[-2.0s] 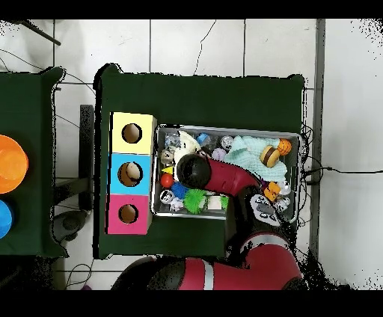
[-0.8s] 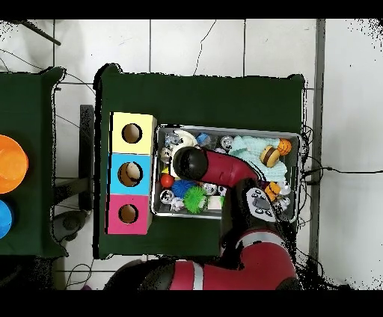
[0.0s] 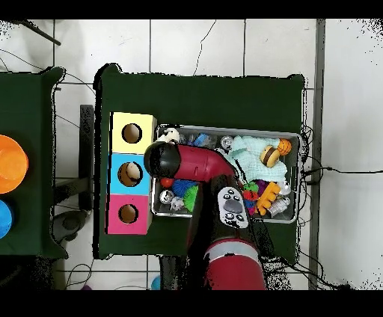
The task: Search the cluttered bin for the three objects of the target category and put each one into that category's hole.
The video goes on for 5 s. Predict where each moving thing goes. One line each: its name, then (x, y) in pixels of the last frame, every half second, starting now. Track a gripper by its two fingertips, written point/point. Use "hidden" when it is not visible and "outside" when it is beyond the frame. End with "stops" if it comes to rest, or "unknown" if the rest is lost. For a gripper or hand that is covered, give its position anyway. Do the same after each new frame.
gripper: (165, 157)/(172, 149) (168, 153)/(168, 153) (168, 154)/(168, 154) (166, 162)/(172, 155) (165, 159)/(174, 151) (167, 151)/(176, 142) (179, 134)/(188, 126) (195, 118)/(204, 110) (199, 126)/(208, 119) (211, 143)/(221, 136) (222, 132)/(234, 128)

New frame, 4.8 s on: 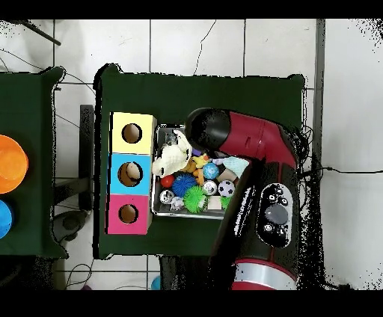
gripper: (216, 141)/(227, 135) (223, 133)/(235, 129) (221, 137)/(233, 133) (211, 143)/(224, 140) (200, 146)/(214, 143) (203, 147)/(216, 146) (205, 149)/(218, 150) (203, 141)/(215, 143) (199, 127)/(211, 129) (196, 120)/(208, 122) (198, 116)/(210, 119)

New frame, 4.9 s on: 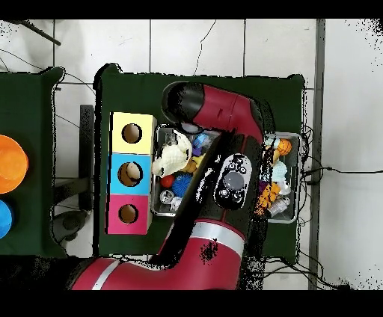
gripper: (198, 116)/(210, 119) (202, 121)/(215, 124) (214, 129)/(226, 132) (216, 136)/(227, 140) (211, 149)/(222, 152) (208, 156)/(219, 159) (204, 152)/(215, 156) (199, 150)/(210, 153) (196, 154)/(207, 158) (196, 158)/(207, 161) (198, 158)/(208, 161)

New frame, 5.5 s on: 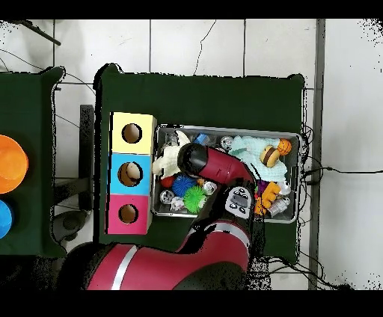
white baseball: (218, 156) hidden (227, 147) (227, 146) (227, 146) (227, 145) stops
gripper: (200, 158)/(211, 161) (212, 156)/(221, 159) (227, 158)/(227, 158) (226, 157)/(226, 157) (224, 156)/(224, 156) (222, 154)/(222, 154) (221, 150)/(221, 150) (214, 147)/(214, 147) (208, 146)/(219, 150) (208, 152)/(219, 156) (212, 157)/(222, 161)

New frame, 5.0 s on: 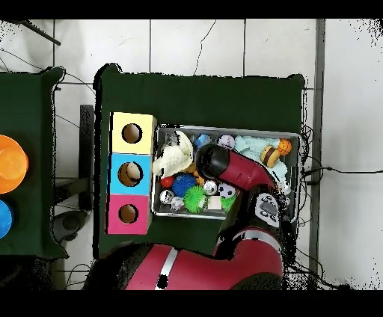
gripper: (212, 157)/(222, 161) (212, 158)/(222, 162) (216, 159)/(216, 159) (216, 159)/(216, 159) (217, 159)/(217, 159) (218, 156)/(218, 156) (216, 150)/(216, 150) (211, 147)/(222, 151) (210, 150)/(221, 155) (214, 156)/(225, 161) (216, 159)/(226, 164)

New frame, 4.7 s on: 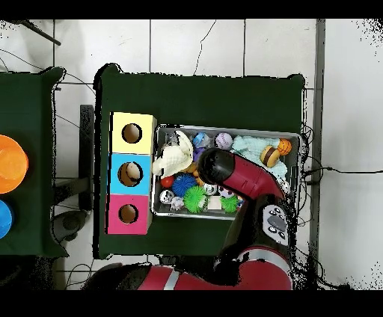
blue toy in clear wrap: (201, 140) (201, 140) (201, 140) (201, 140) (199, 140) (197, 140) (196, 140) (195, 140) (193, 139) (190, 138) hidden
gripper: (215, 159)/(226, 163) (216, 160)/(226, 164) (216, 152)/(226, 156) (215, 152)/(225, 156) (214, 152)/(224, 156) (208, 152)/(218, 156) (210, 152)/(210, 152) (210, 152)/(210, 152) (208, 151)/(208, 151) (206, 148)/(206, 148) (207, 143)/(207, 143)

